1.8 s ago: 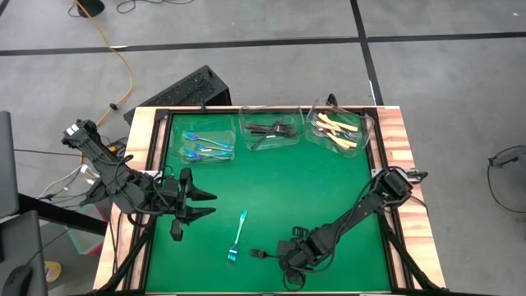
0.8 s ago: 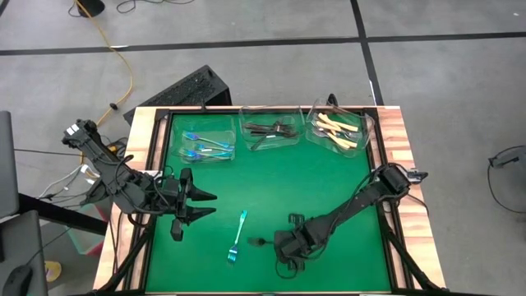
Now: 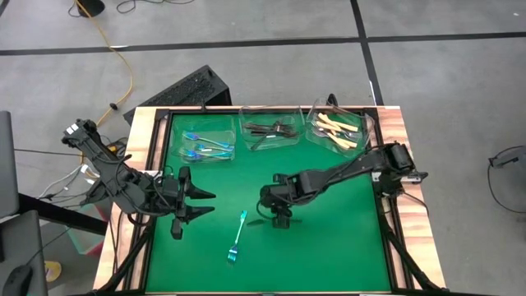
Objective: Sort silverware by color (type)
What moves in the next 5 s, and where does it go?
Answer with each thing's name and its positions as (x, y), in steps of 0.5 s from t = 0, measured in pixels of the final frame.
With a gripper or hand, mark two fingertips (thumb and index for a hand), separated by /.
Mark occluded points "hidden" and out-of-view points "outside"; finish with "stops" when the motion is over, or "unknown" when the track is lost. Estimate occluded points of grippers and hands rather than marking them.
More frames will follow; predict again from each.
black fork: (275, 221) (275, 221) (275, 221) hidden hidden hidden (272, 135) stops
robot's left gripper: (215, 197)/(214, 207) (215, 197)/(214, 207) (215, 197)/(214, 207) (215, 197)/(214, 207) (215, 197)/(214, 207) (214, 190)/(215, 200) (214, 183)/(215, 193) (216, 174)/(219, 184) (219, 167)/(222, 175) (224, 192)/(225, 201) (240, 212)/(240, 220)
robot's right gripper: (271, 208)/(271, 204) (266, 226)/(266, 212) (271, 217)/(272, 208) (270, 210)/(270, 210) (266, 168)/(266, 168) (270, 121)/(270, 121) (269, 124)/(269, 124) (271, 131)/(271, 129) (270, 126)/(270, 123) (278, 124)/(277, 117) (290, 147)/(289, 139)

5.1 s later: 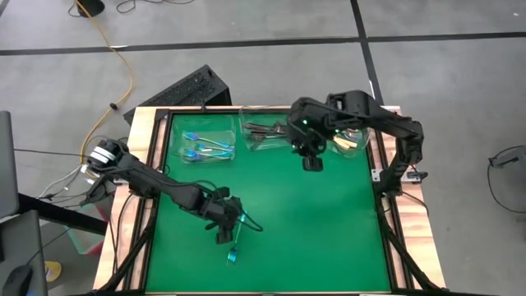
iridescent blue fork: (238, 236) (237, 237) (237, 237) (237, 237) (237, 237) (237, 237) (234, 231) (232, 225) (232, 223) (232, 223) (227, 222)
robot's left gripper: (236, 215)/(237, 223) (230, 222)/(233, 230) (234, 219)/(238, 225) (231, 225)/(237, 230) (235, 229)/(240, 235) (232, 232)/(239, 238) (231, 227)/(233, 229) (228, 215)/(228, 215) (219, 207)/(219, 207) (226, 212)/(228, 214) (227, 214)/(234, 218)
robot's right gripper: (293, 153)/(292, 145) (299, 178)/(298, 170) (308, 204)/(306, 195) (315, 219)/(314, 210) (317, 222)/(316, 212) (315, 219)/(314, 209) stops

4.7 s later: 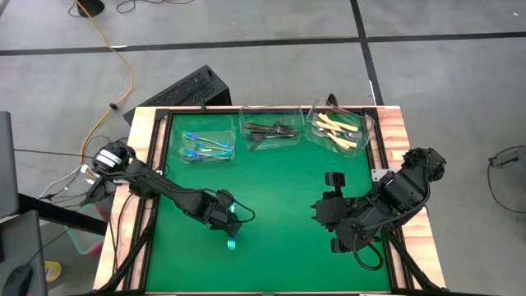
iridescent blue fork: (232, 224) (224, 221) (217, 218) (215, 214) (214, 210) (232, 206) (242, 191) (227, 170) (221, 167) (215, 166) (213, 169)
robot's left gripper: (227, 214)/(231, 217) (228, 217)/(234, 222) (213, 210)/(218, 215) (213, 209)/(215, 212) (216, 209)/(216, 209) (235, 205)/(235, 205) (243, 192)/(243, 192) (228, 172)/(228, 172) (218, 155)/(218, 155) (216, 165)/(216, 165) (216, 173)/(216, 173)
robot's right gripper: (314, 217)/(313, 207) (314, 218)/(314, 208) (315, 220)/(315, 210) (316, 221)/(315, 211) (315, 220)/(315, 210) (314, 218)/(314, 208) (314, 218)/(314, 208) (294, 219)/(296, 210) (270, 234)/(270, 225) (242, 213)/(242, 204) (229, 179)/(231, 169)

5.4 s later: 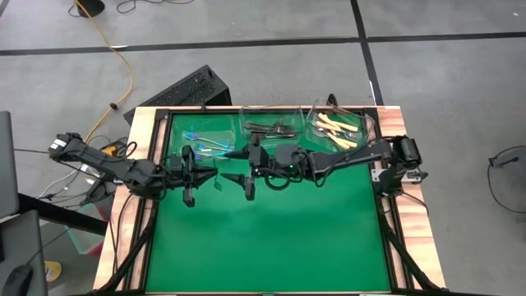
iridescent blue fork: (215, 169) (219, 169) (222, 167) (224, 158) (225, 131) (214, 116) (204, 122) (207, 132) (208, 136) (208, 140) (209, 141)
robot's left gripper: (217, 171)/(217, 171) (221, 172)/(221, 172) (222, 173)/(222, 173) (219, 160)/(221, 165) (203, 151)/(206, 157) (190, 139)/(193, 145) (188, 137)/(190, 144) (188, 137)/(190, 143) stops
robot's right gripper: (222, 173)/(225, 155) (213, 175)/(216, 156) (215, 167)/(216, 164) (216, 162)/(217, 160) (221, 130)/(222, 128) (205, 108)/(206, 106) (200, 117)/(201, 116) (205, 128)/(206, 127) (207, 129)/(208, 128) (207, 131)/(209, 128) (202, 117)/(205, 113)

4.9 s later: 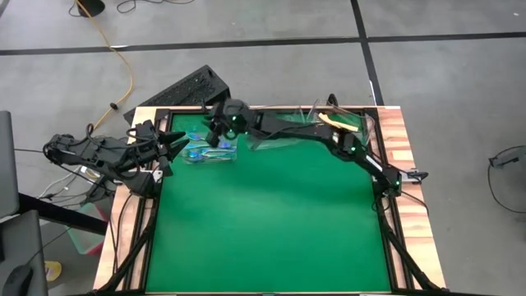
robot's left gripper: (186, 134)/(189, 140) (186, 134)/(189, 140) (189, 137)/(191, 143) (176, 143)/(176, 149) (180, 147)/(180, 153) (190, 154)/(190, 159) (197, 163)/(197, 169) (199, 171)/(198, 178) (203, 178)/(202, 185) stops
robot's right gripper: (202, 123)/(204, 119) (226, 105)/(227, 100) (281, 124)/(281, 118) (288, 137)/(287, 131) (304, 138)/(303, 133) (324, 142)/(323, 138) (336, 151)/(334, 147) (330, 158)/(330, 154) (329, 160)/(328, 156) (328, 161)/(328, 156) (327, 163)/(327, 159)

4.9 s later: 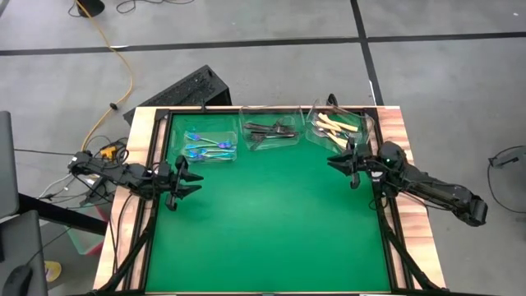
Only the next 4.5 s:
hand on the left: outside outside outside outside outside outside outside (2, 294)/(14, 284) (2, 285)/(16, 276) (5, 278)/(20, 271)

